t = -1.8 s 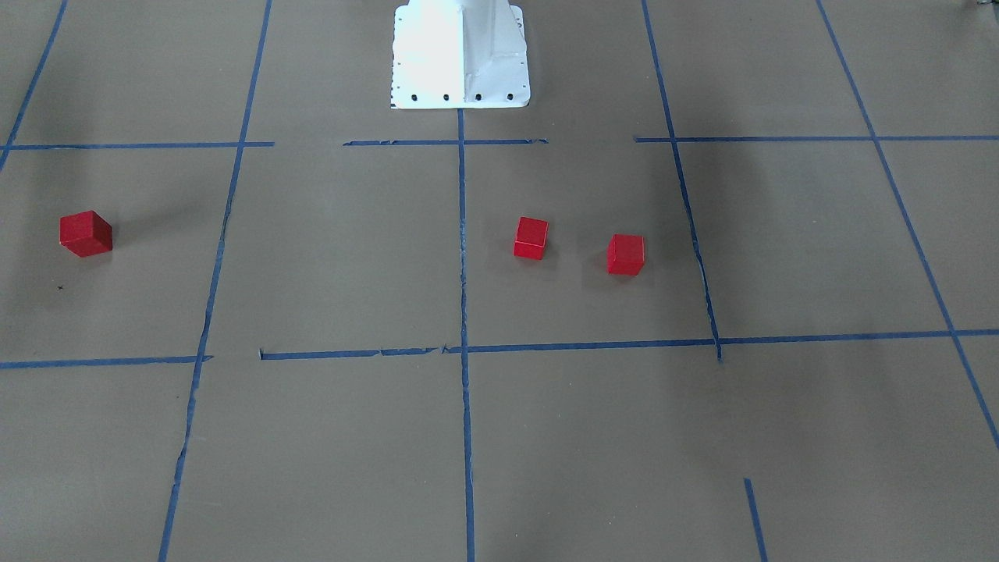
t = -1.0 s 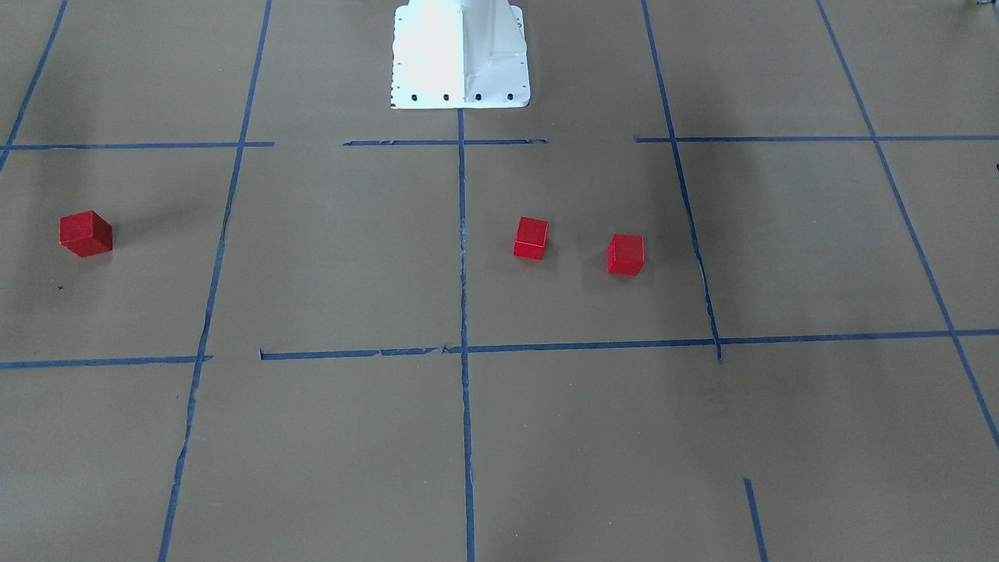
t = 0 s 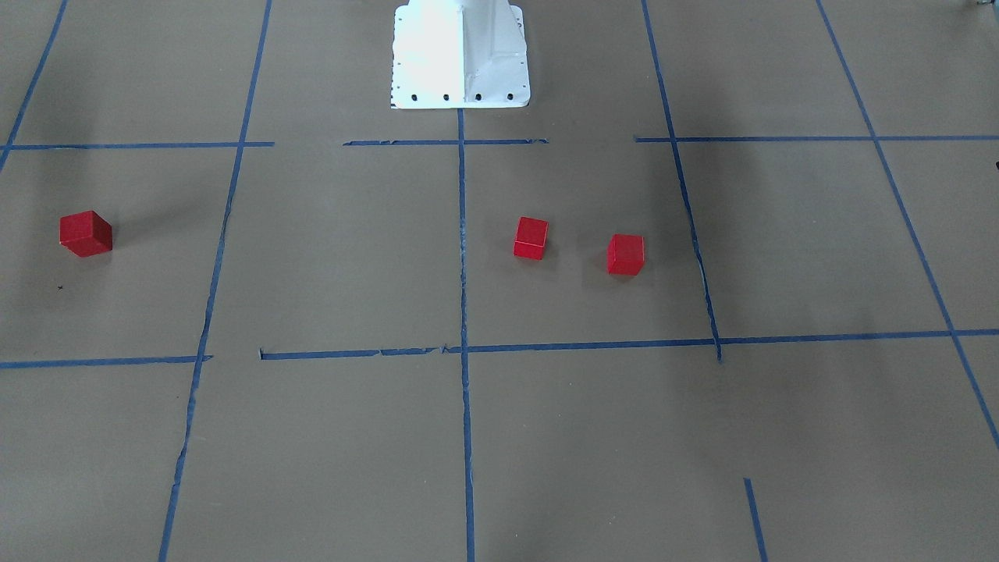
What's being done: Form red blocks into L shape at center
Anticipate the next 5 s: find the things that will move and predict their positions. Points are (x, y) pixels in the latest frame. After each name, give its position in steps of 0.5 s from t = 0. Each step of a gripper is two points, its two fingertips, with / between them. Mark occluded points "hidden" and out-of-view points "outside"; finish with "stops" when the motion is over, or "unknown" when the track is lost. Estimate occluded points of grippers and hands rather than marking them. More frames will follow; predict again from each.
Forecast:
red block: (86, 234) (86, 234) (86, 234) (86, 234) (86, 234) (121, 231) (223, 222) (325, 212) (387, 215) (429, 224) (458, 229)
robot's right gripper: outside outside (63, 201)/(3, 215) (88, 209)/(28, 224) (106, 220)/(48, 235) (115, 231)/(76, 243) (159, 221)/(126, 233) (323, 204)/(290, 213) (447, 222)/(415, 224) (476, 234)/(445, 233) (474, 235)/(443, 236)

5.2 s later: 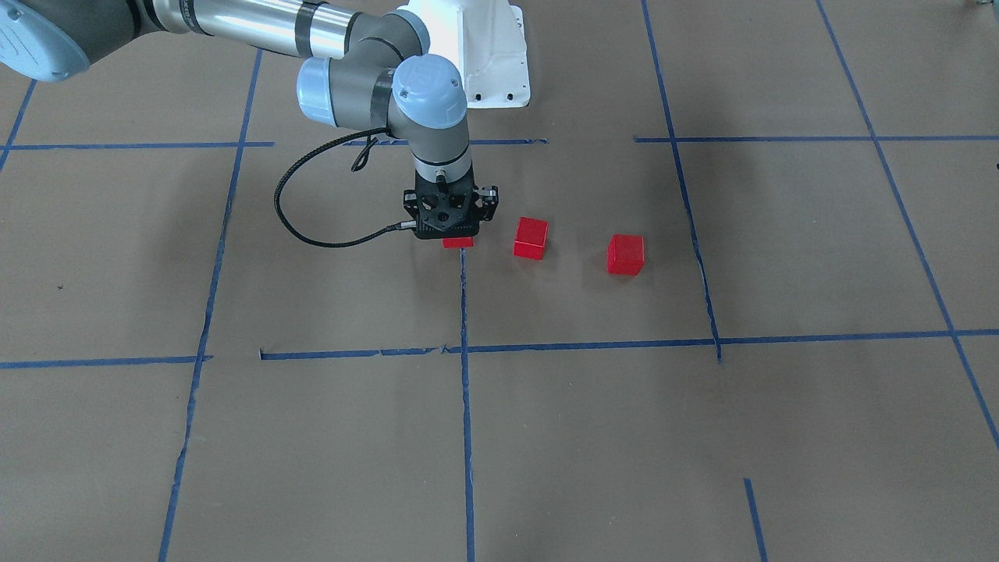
robot's left gripper: outside outside outside outside (984, 197)/(927, 182) (790, 225)/(739, 199) (636, 222)/(586, 198) (587, 225)/(535, 213) (560, 228)/(509, 223) (558, 237)/(509, 232) (557, 241)/(512, 233)
robot's right gripper: (474, 234)/(443, 236) (476, 231)/(446, 233) (478, 231)/(446, 232) (491, 222)/(438, 224) (452, 197)/(395, 203) (394, 168)/(337, 174) (360, 162)/(304, 166) (326, 154)/(270, 157) stops

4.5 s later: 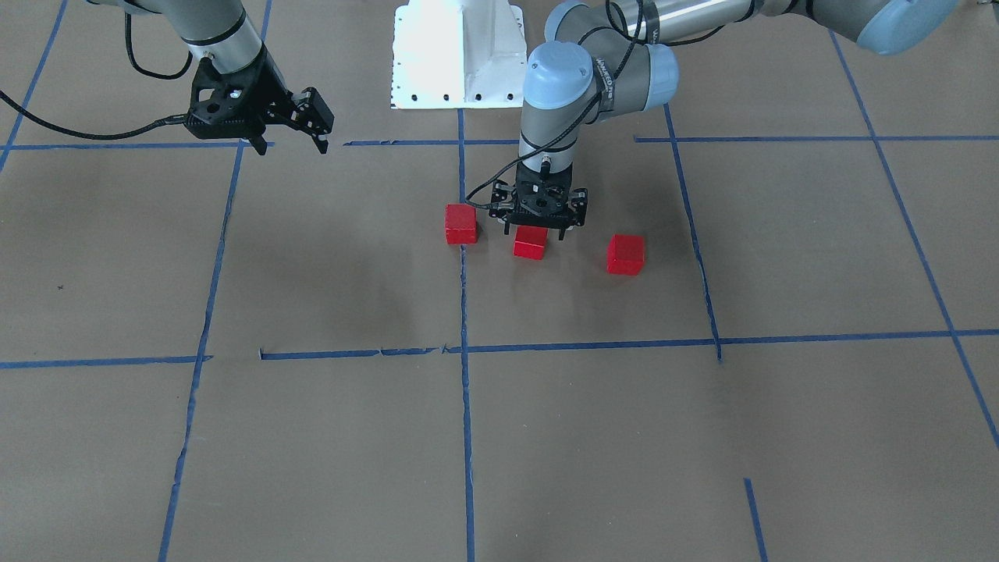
red block: (531, 239) (519, 251) (507, 262) (493, 267) (475, 258) (467, 253) stops
robot's left gripper: (558, 237)/(509, 232) (557, 241)/(512, 233) (542, 252)/(512, 246) (507, 273)/(476, 272) (487, 260)/(456, 260) (481, 254)/(451, 253) (480, 252)/(449, 252) (478, 250)/(448, 250) (479, 250)/(447, 249) (486, 246)/(436, 244) (515, 248)/(458, 244)
robot's right gripper: (324, 152)/(268, 153) (325, 151)/(269, 153) (324, 152)/(268, 153) (321, 152)/(265, 151) (304, 151)/(248, 150) (298, 152)/(242, 150) stops

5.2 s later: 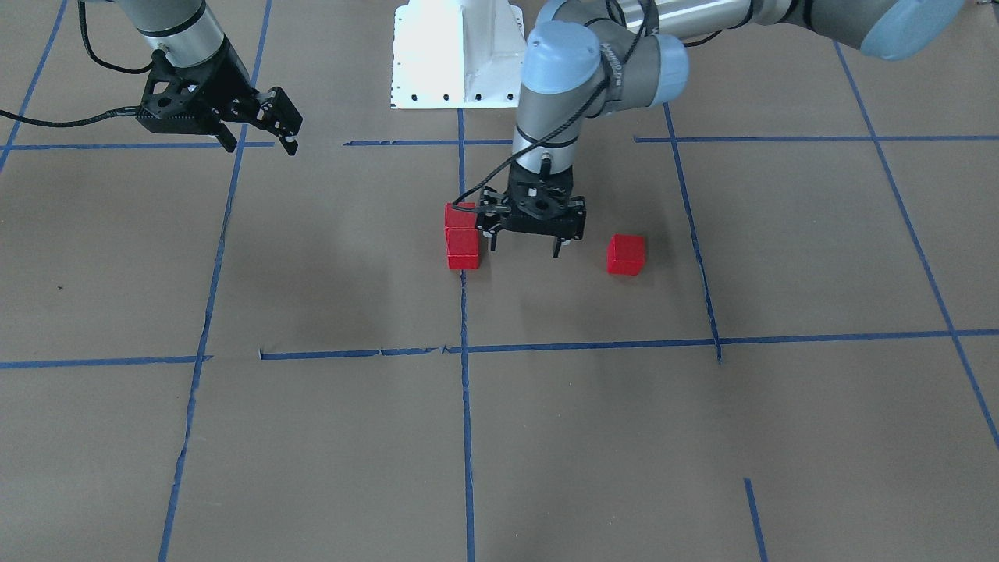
red block: (626, 254) (626, 254) (626, 254) (626, 254) (620, 253) (604, 251) (588, 248) (568, 244) (548, 239) (524, 244) (512, 246)
robot's left gripper: (551, 254)/(495, 249) (637, 264)/(581, 257) (651, 263)/(597, 258) (661, 259)/(607, 255) (655, 258)/(604, 254) (650, 258)/(603, 255) (614, 251)/(583, 251) (574, 233)/(548, 248) (552, 228)/(544, 254) (518, 234)/(518, 261) (512, 234)/(513, 262)

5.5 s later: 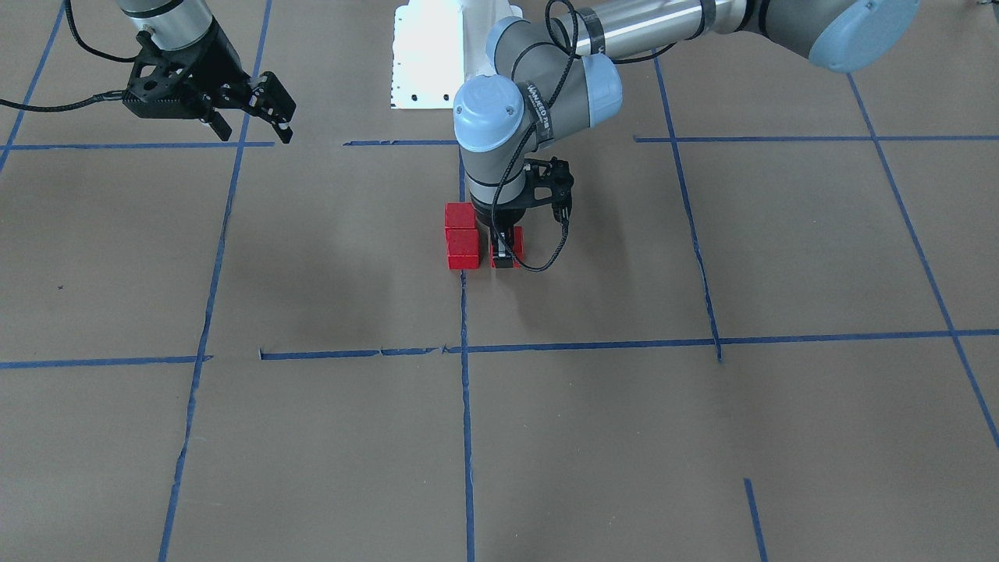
robot's left gripper: (506, 237)/(507, 264) (502, 239)/(503, 267) (500, 238)/(501, 266) (498, 236)/(498, 264) (495, 235)/(495, 263) (495, 236)/(495, 264) (493, 236)/(493, 264) (490, 235)/(489, 264) (489, 224)/(488, 270) (497, 212)/(495, 260) (553, 176)/(537, 223)
robot's right gripper: (288, 140)/(232, 138) (288, 139)/(232, 138) (288, 138)/(232, 136) (288, 138)/(232, 136) (287, 139)/(231, 137) (285, 140)/(230, 138) (285, 140)/(230, 138) (285, 140)/(230, 138) (285, 140)/(230, 138) (282, 140)/(226, 138) (239, 144)/(183, 140)

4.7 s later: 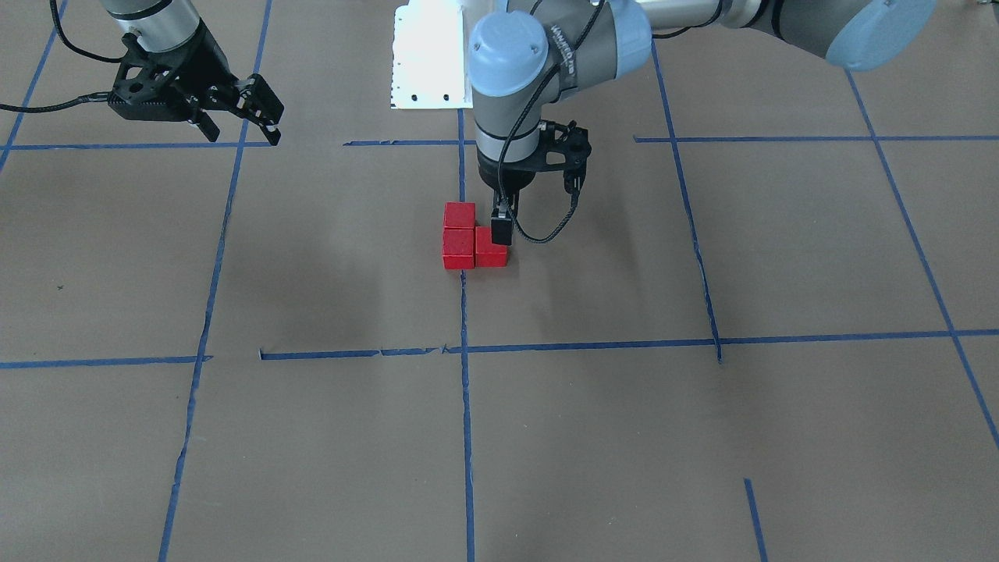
robot's left gripper: (511, 196)/(505, 244) (583, 178)/(562, 224) (703, 189)/(665, 227) (861, 202)/(807, 225) outside/(945, 231) outside outside outside outside outside outside
robot's right gripper: (275, 142)/(219, 139) (209, 144)/(152, 142) (97, 157)/(36, 157) outside outside outside outside outside outside outside outside

